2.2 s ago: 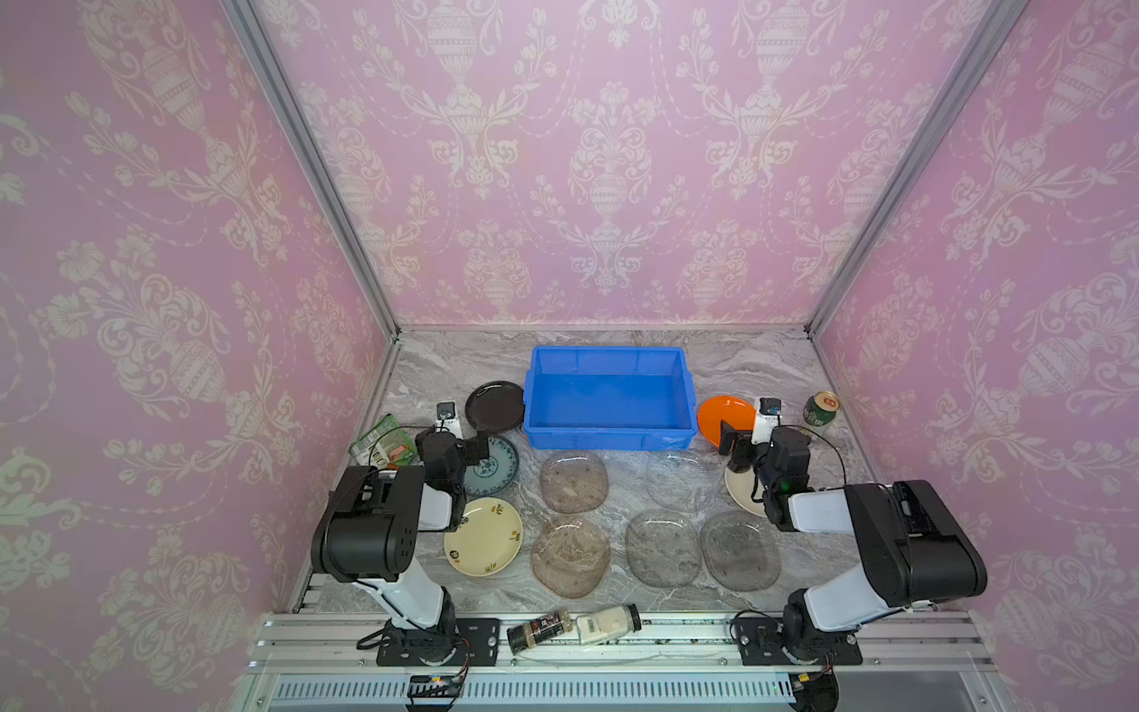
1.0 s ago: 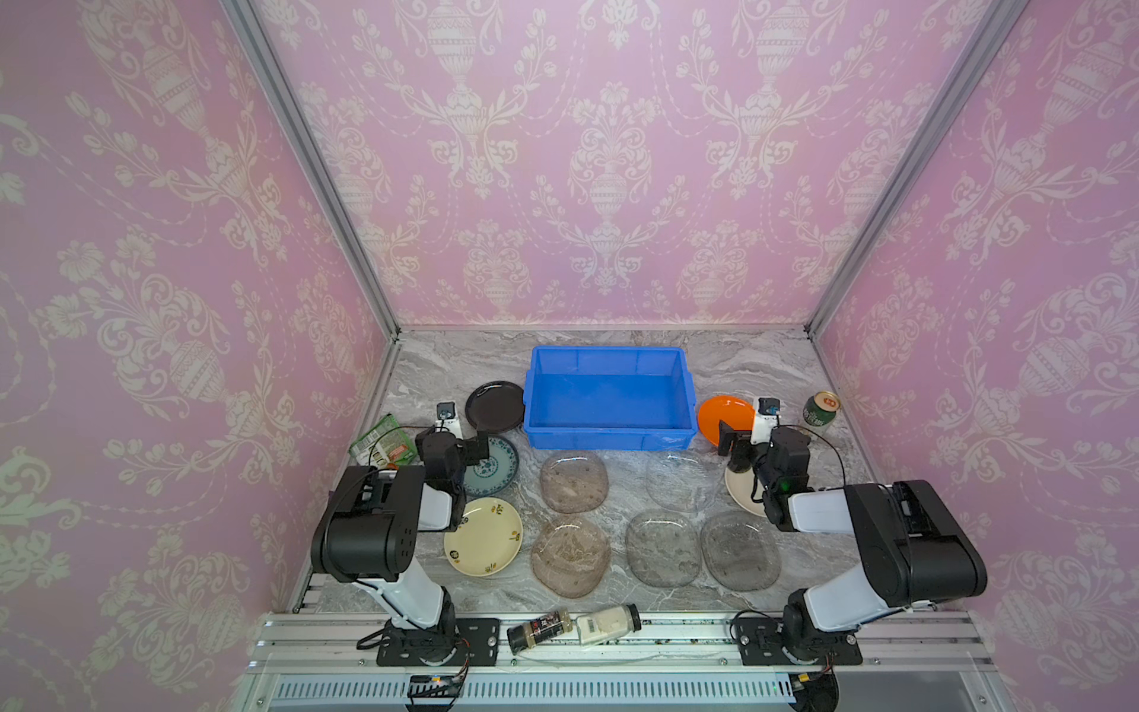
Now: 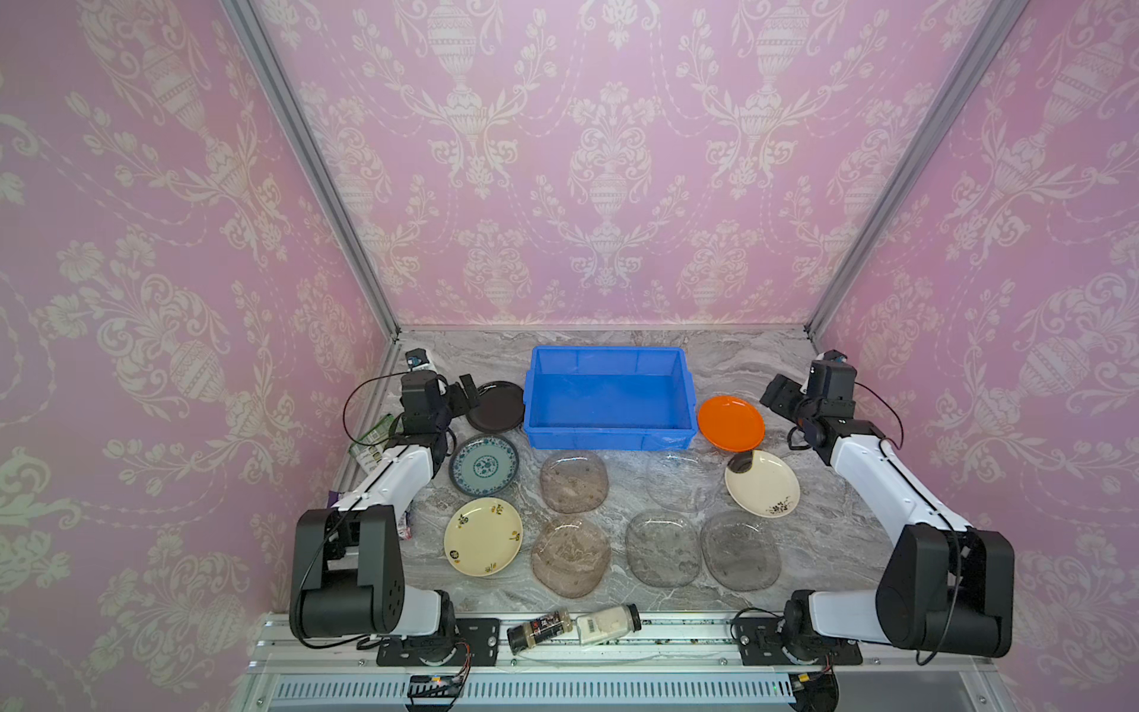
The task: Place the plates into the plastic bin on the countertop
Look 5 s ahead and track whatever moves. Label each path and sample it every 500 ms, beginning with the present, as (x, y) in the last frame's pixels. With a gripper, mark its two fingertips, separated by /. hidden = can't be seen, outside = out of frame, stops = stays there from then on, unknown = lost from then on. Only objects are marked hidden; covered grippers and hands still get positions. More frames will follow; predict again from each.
orange plate: (730, 424) (730, 424) (730, 424) (730, 424) (729, 422) (727, 418) (734, 412) (742, 383) (709, 355) (658, 362) (643, 360)
robot's left gripper: (429, 392)/(470, 378) (453, 387)/(487, 369) (465, 394)/(497, 376) (469, 394)/(500, 377) (471, 394)/(502, 376) (471, 393)/(502, 376) (478, 393)/(509, 377) (480, 377)/(515, 363) (567, 345)/(594, 337) (596, 353)/(611, 346) (606, 368)/(616, 363)
robot's right gripper: (771, 386)/(807, 405) (769, 418)/(782, 429) (760, 431)/(769, 439) (756, 430)/(763, 436) (756, 430)/(760, 433) (755, 429)/(756, 430) (762, 425)/(763, 426) (786, 400)/(787, 400) (737, 353)/(737, 354) (687, 368)/(688, 369) (673, 365)/(673, 365)

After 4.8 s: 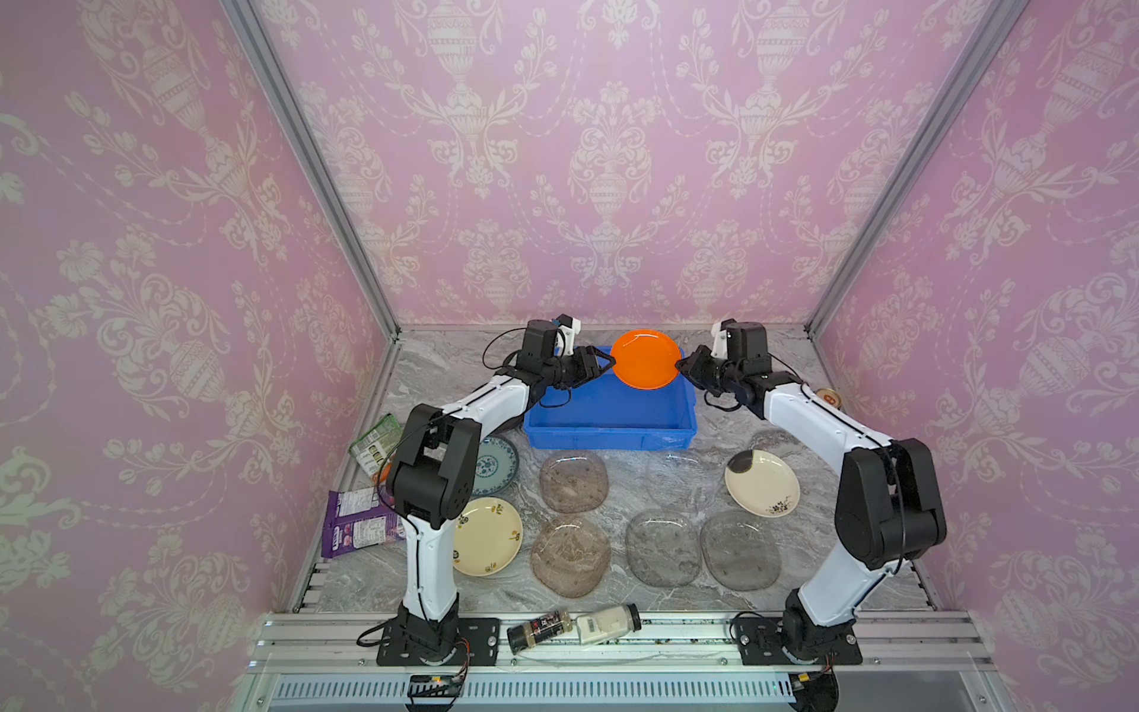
orange plate: (646, 360) (641, 365) (644, 382) (644, 400) stops
robot's left gripper: (600, 368)/(614, 361) (614, 362)/(615, 361) (620, 377)/(621, 376) (619, 396)/(620, 396) (619, 392)/(623, 391) (612, 394)/(624, 391) (616, 391)/(630, 388) (593, 347)/(631, 345) (568, 337)/(606, 335) (571, 385)/(607, 384) (573, 387)/(608, 386)
robot's right gripper: (677, 364)/(678, 364) (671, 369)/(671, 370) (720, 377)/(728, 385) (726, 382)/(733, 390) (728, 383)/(735, 391) (727, 384)/(734, 392) (722, 389)/(729, 396) (720, 387)/(727, 394) (726, 402)/(732, 406) (726, 502)/(736, 508) (713, 495)/(724, 502)

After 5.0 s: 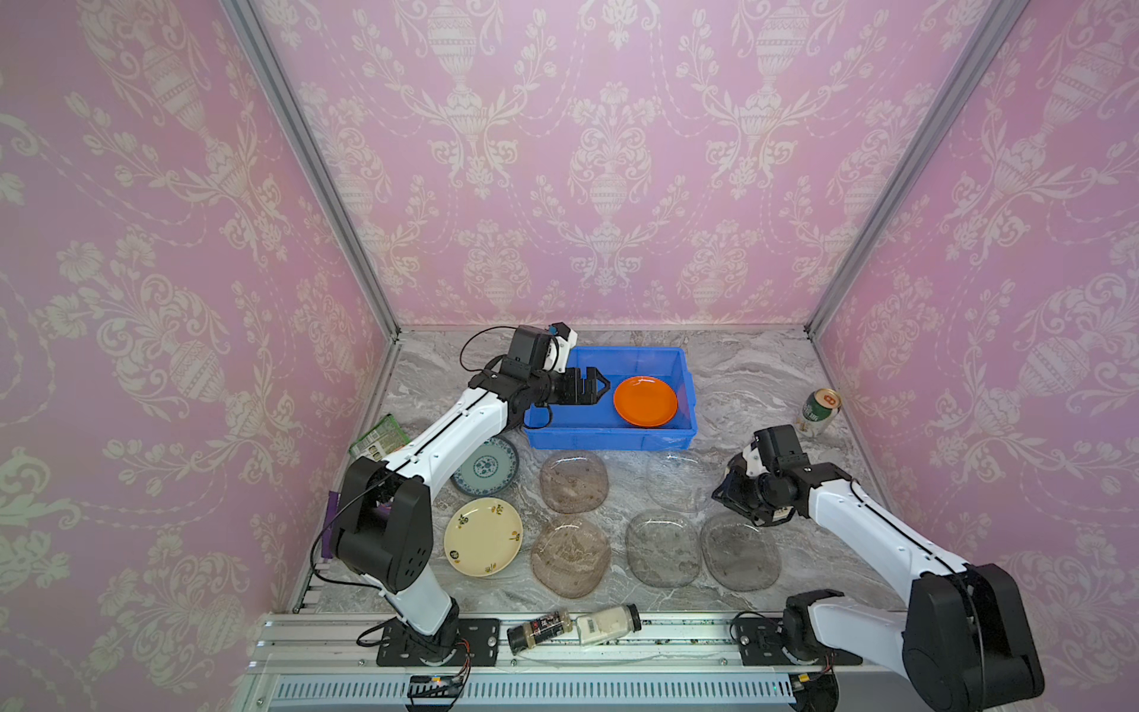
clear glass plate: (675, 481) (675, 481) (675, 481) (682, 472) (689, 463) (647, 407) (582, 374) (571, 388) (565, 397) stops
robot's left gripper: (573, 387)/(608, 386) (576, 388)/(611, 387) (575, 391)/(610, 390) (574, 391)/(609, 390) (571, 390)/(606, 387) (557, 340)/(591, 333) (552, 336)/(584, 328) (534, 374)/(569, 364) (536, 376)/(573, 368) (544, 378)/(580, 371) (584, 380)/(621, 380)
robot's right gripper: (713, 495)/(724, 502) (707, 493)/(716, 499) (706, 493)/(710, 495) (707, 490)/(707, 491) (724, 476)/(724, 476) (678, 378)/(678, 378) (613, 378)/(614, 378) (602, 396)/(602, 396) (593, 403)/(596, 404) (586, 397)/(601, 402) (638, 348)/(654, 353)

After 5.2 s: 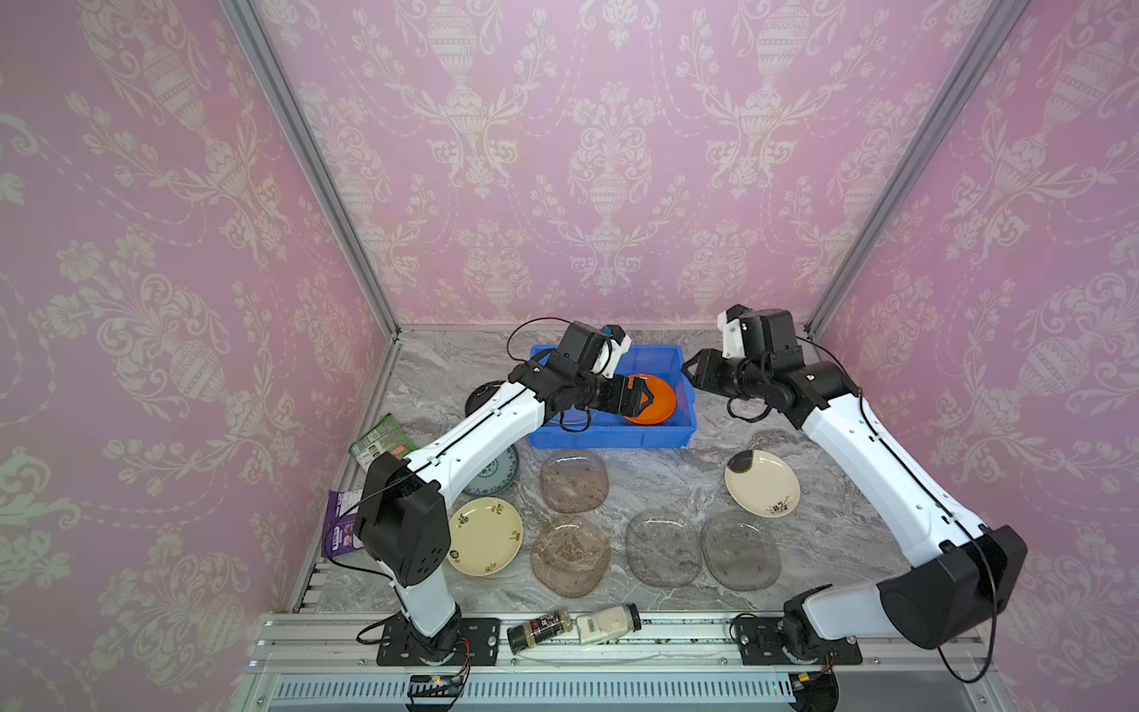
grey translucent plate: (740, 550) (740, 550) (740, 550) (740, 550) (740, 550) (740, 550) (740, 550) (741, 544) (747, 497) (679, 415) (643, 380)
robot's left gripper: (614, 393)/(651, 400) (666, 465)/(693, 485) (696, 486)/(714, 504) (704, 512)/(718, 525) (706, 515)/(715, 524) (708, 517)/(714, 522) (710, 518)/(714, 521) (712, 520)/(713, 521) (715, 467)/(716, 467) (625, 389)/(626, 389) (609, 385)/(610, 385)
robot's right gripper: (682, 368)/(698, 373) (740, 444)/(755, 452) (758, 449)/(771, 459) (761, 451)/(771, 460) (760, 453)/(770, 462) (757, 452)/(767, 460) (756, 453)/(766, 462) (757, 453)/(767, 462) (791, 404)/(801, 413) (761, 368)/(776, 379) (686, 378)/(699, 385)

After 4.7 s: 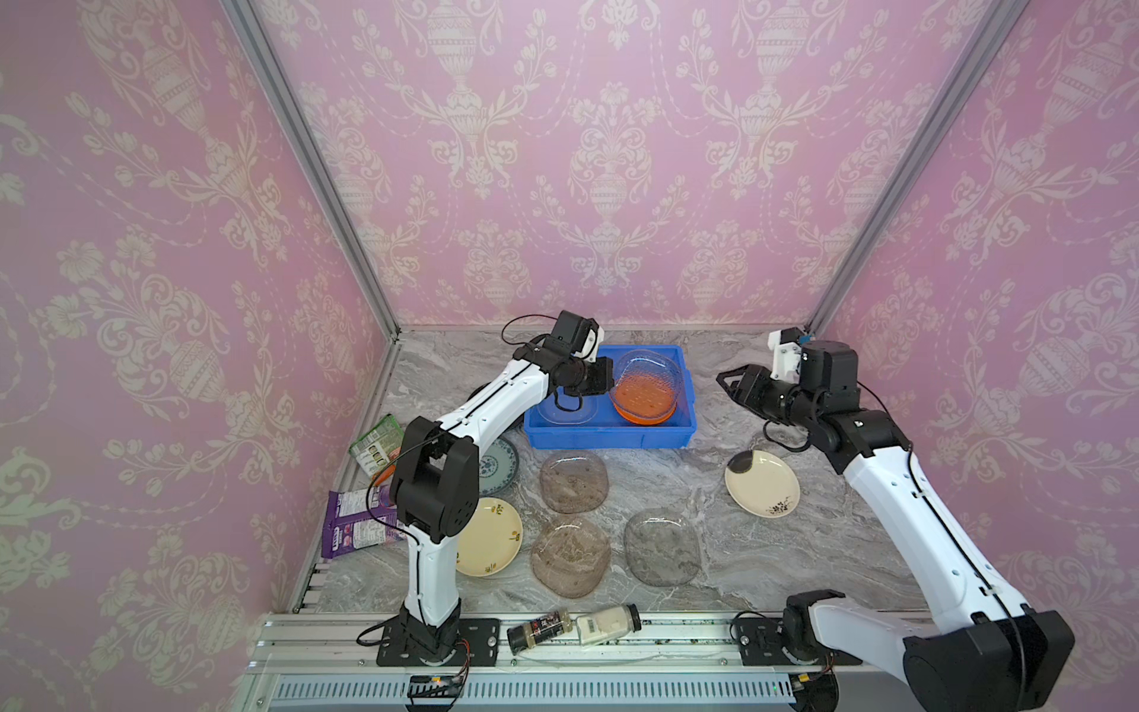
grey translucent plate: (644, 384) (643, 377) (638, 377) (602, 375) (574, 392) stops
robot's left gripper: (612, 384)/(613, 384) (610, 383)/(611, 383) (605, 381)/(606, 381) (518, 377)/(555, 364) (507, 382)/(544, 370) (509, 386)/(546, 374) (509, 387)/(546, 375) (510, 387)/(547, 375) (512, 390)/(548, 377) (516, 389)/(553, 377) (585, 398)/(621, 403)
robot's right gripper: (719, 376)/(731, 384) (678, 375)/(691, 382) (668, 382)/(668, 382) (631, 371)/(631, 371) (598, 392)/(599, 393) (587, 396)/(596, 400) (591, 395)/(602, 398) (592, 397)/(603, 400) (585, 398)/(595, 400) (579, 394)/(587, 397) (652, 361)/(662, 364)

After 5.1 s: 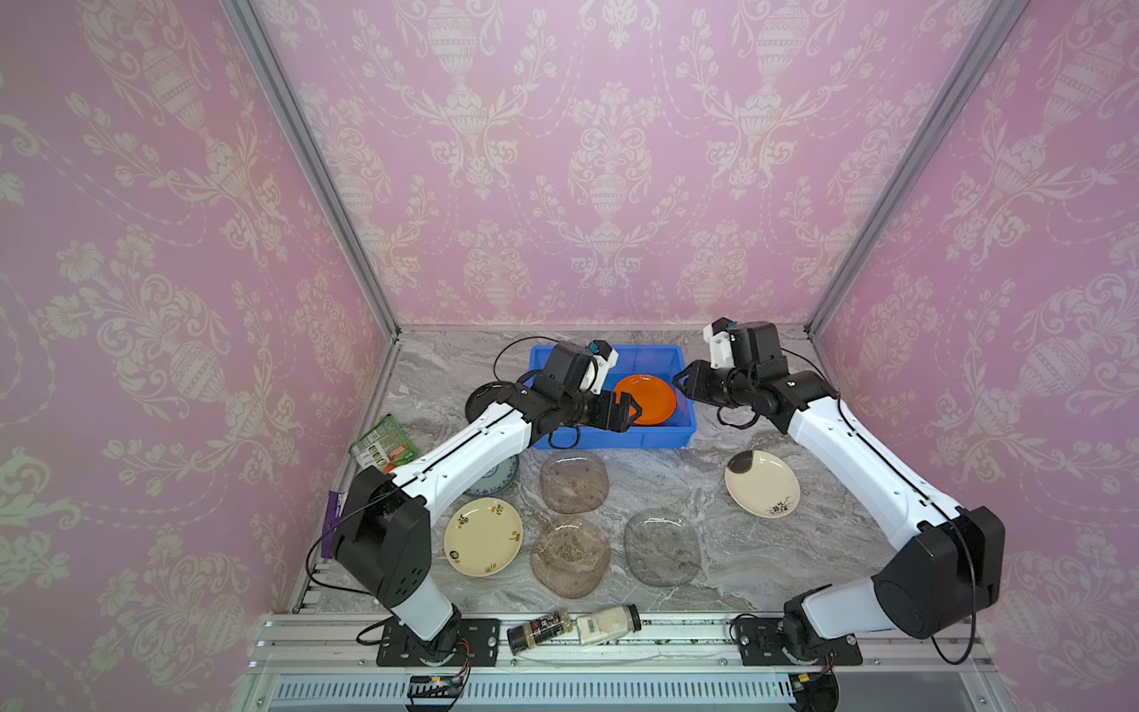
robot's left gripper: (605, 405)/(640, 412) (704, 450)/(729, 460) (723, 460)/(743, 466) (716, 469)/(737, 475) (709, 466)/(734, 475) (702, 406)/(729, 415) (692, 409)/(718, 416) (677, 393)/(701, 391) (673, 383)/(697, 379) (672, 385)/(696, 382) (666, 392)/(690, 388)
robot's right gripper: (674, 379)/(684, 382) (751, 420)/(760, 427) (759, 416)/(767, 424) (761, 415)/(769, 423) (777, 427)/(788, 440) (759, 490)/(769, 506) (755, 523)/(763, 538) (766, 514)/(773, 530) (771, 512)/(776, 524) (775, 510)/(778, 519) (777, 506)/(777, 507)

